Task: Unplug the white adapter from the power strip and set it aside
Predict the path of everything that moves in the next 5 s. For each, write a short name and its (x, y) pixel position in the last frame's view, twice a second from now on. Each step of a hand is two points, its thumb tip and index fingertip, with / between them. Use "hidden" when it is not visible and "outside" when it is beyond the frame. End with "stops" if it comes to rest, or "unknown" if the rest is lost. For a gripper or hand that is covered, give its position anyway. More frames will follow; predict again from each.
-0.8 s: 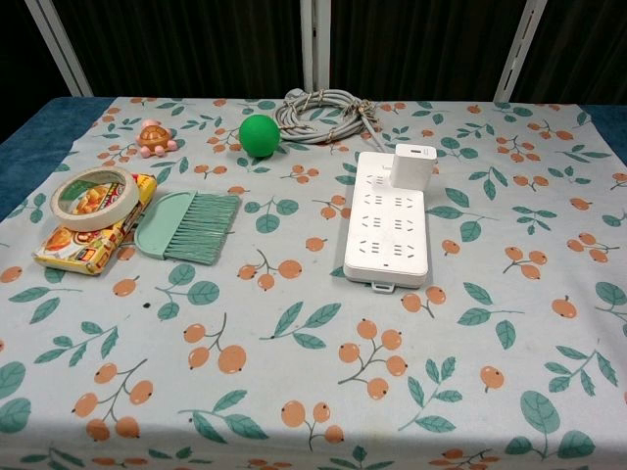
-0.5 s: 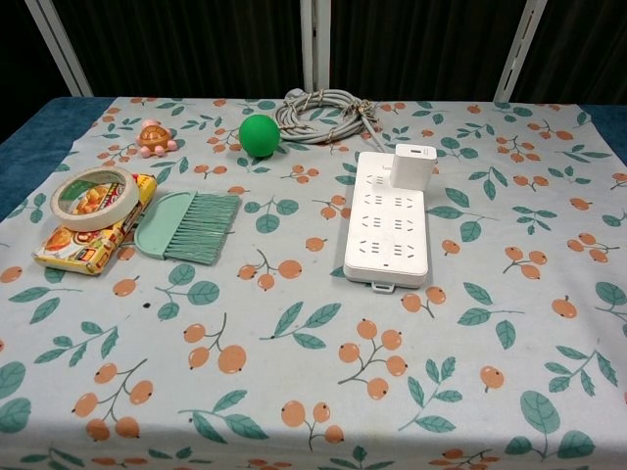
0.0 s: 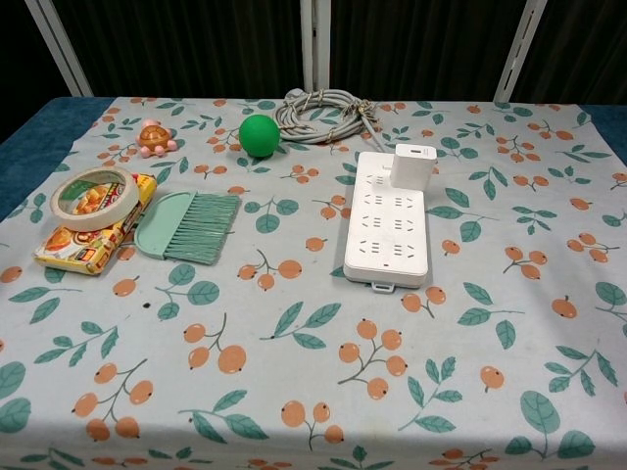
white power strip: (387, 221) (387, 221) (378, 224) (354, 235) (335, 245) stops
white adapter: (412, 167) (412, 167) (405, 169) (383, 177) (367, 186) (365, 187) (365, 187) (365, 187) (364, 187) (364, 187) (373, 186)
left robot hand: outside outside outside outside outside (219, 335)/(306, 247) (277, 357)/(362, 280) (281, 364)/(361, 284) (283, 363)/(359, 282) (284, 360)/(358, 279) (285, 355)/(356, 276)
right robot hand: outside outside (438, 198)/(409, 134) (402, 212)/(372, 148) (410, 205)/(366, 131) (450, 176)/(381, 91) (396, 215)/(338, 143) (387, 218)/(331, 151) (373, 210)/(335, 170) (364, 203)/(339, 186) (375, 202)/(348, 183)

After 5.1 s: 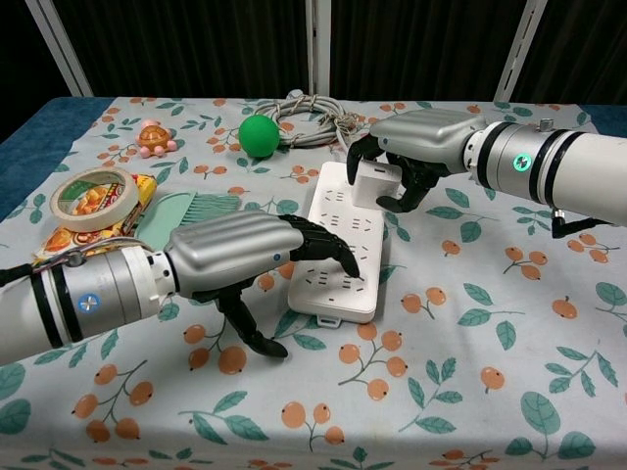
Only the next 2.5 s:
white adapter: (376, 185) (382, 184) (386, 153) (472, 187) (495, 196) (508, 201)
left robot hand: (285, 353)/(357, 275) (289, 350)/(359, 271) (285, 343)/(354, 265) (233, 260)/(292, 171) outside outside
right robot hand: (378, 201)/(352, 182) (385, 200)/(358, 179) (386, 167)/(360, 148) (468, 197)/(440, 175) outside outside

